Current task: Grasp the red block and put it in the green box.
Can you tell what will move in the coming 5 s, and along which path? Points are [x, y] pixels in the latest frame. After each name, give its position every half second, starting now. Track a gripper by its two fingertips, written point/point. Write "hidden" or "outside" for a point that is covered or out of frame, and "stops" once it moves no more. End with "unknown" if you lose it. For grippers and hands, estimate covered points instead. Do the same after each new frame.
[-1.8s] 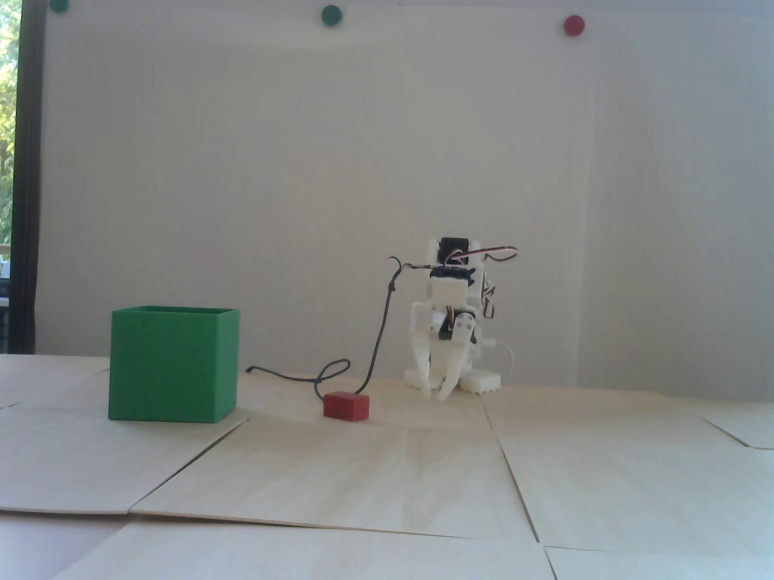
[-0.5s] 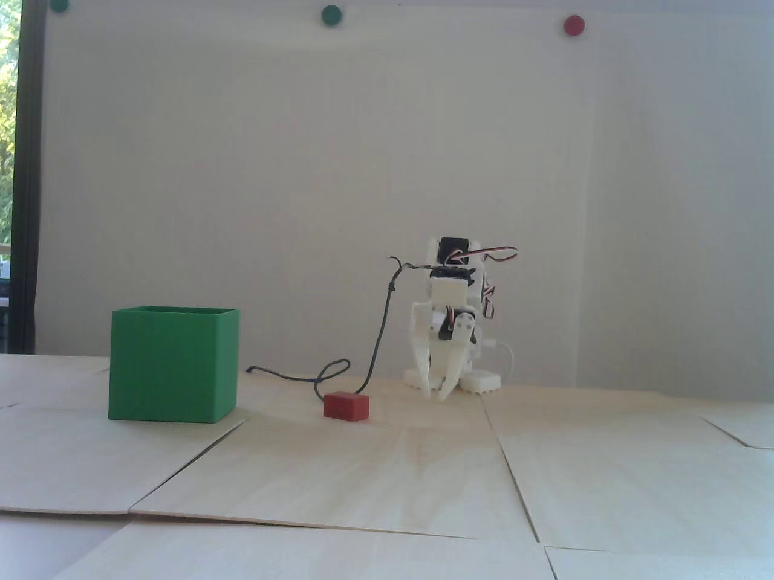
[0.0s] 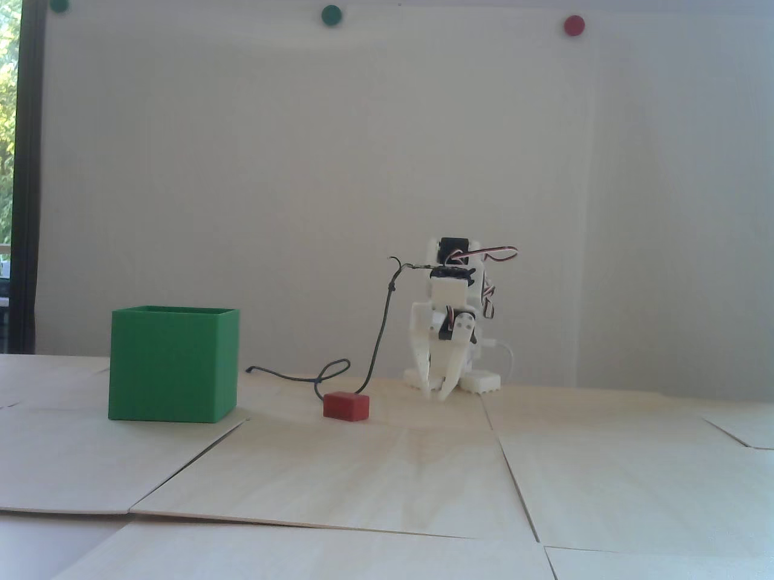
gripper: [435, 390]/[435, 390] [435, 390]/[435, 390] [435, 390]/[435, 390] [435, 390]/[435, 390] [435, 390]/[435, 390] [442, 325]/[442, 325] [432, 307]/[432, 307] [358, 373]/[358, 373] [328, 385]/[329, 385] [329, 386]/[363, 388] [354, 383]/[387, 391]

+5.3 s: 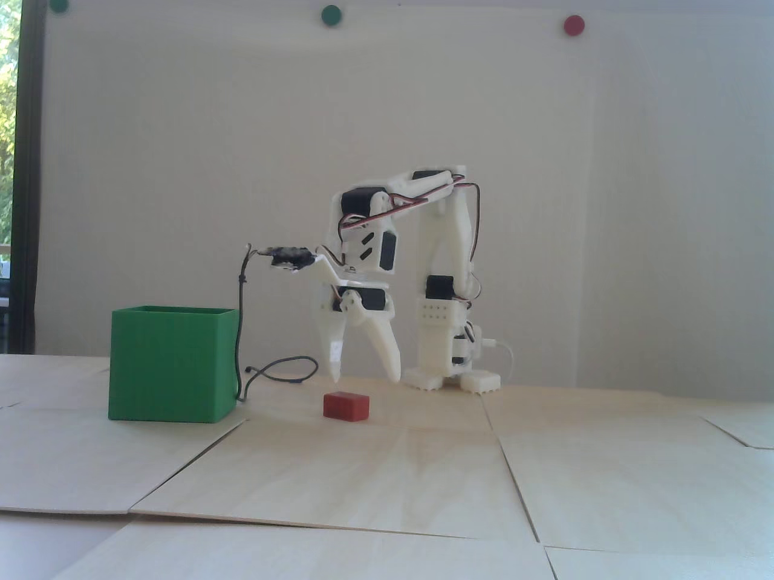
red block: [346, 406] [344, 406] [341, 405] [345, 351] [288, 261] [233, 215] [207, 227] [200, 228] hidden hidden hidden
gripper: [344, 384]/[378, 391] [337, 411]/[371, 419] [337, 414]/[348, 416] [329, 372]/[339, 374] [261, 256]/[267, 254] [213, 213]/[218, 208] [185, 220]/[192, 213] [178, 221]/[185, 213] [183, 217]/[207, 194] [194, 220]/[195, 219] [366, 250]/[366, 250]

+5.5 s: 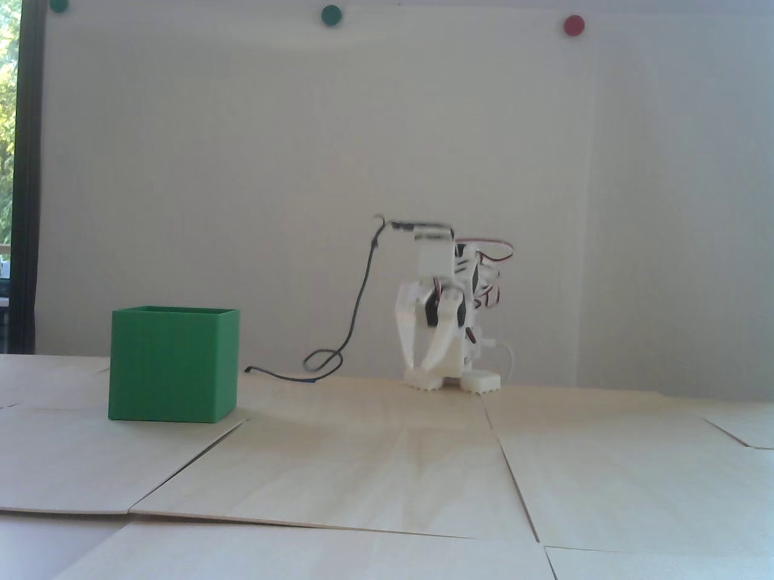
gripper: [418, 352]/[418, 352] [440, 390]/[440, 390] stops

